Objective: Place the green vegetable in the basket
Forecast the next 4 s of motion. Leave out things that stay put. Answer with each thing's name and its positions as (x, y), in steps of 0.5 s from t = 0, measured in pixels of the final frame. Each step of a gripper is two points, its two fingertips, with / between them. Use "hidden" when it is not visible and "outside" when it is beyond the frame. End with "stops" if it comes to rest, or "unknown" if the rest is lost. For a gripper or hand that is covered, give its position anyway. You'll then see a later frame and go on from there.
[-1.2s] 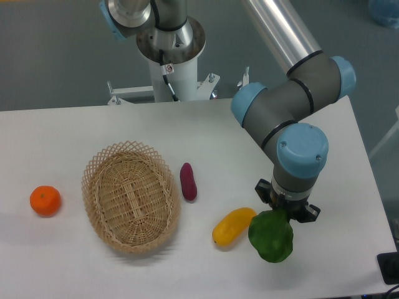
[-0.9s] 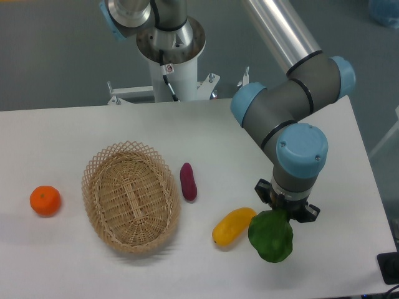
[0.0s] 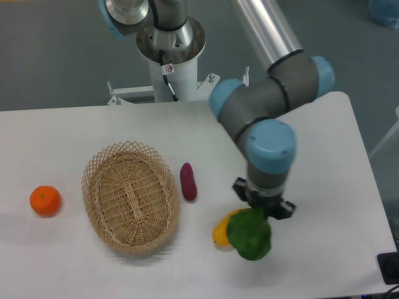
green bok choy with white stem: (255, 225) (199, 220) (153, 207) (132, 197) (128, 194) stops
gripper: (268, 215)/(253, 208) (211, 216)/(199, 208) (165, 200)/(154, 190) (149, 195)/(135, 181) (154, 201)/(132, 178) (195, 209)/(168, 188) (254, 213)/(224, 192) (295, 207)/(262, 187) (321, 186)/(288, 165)

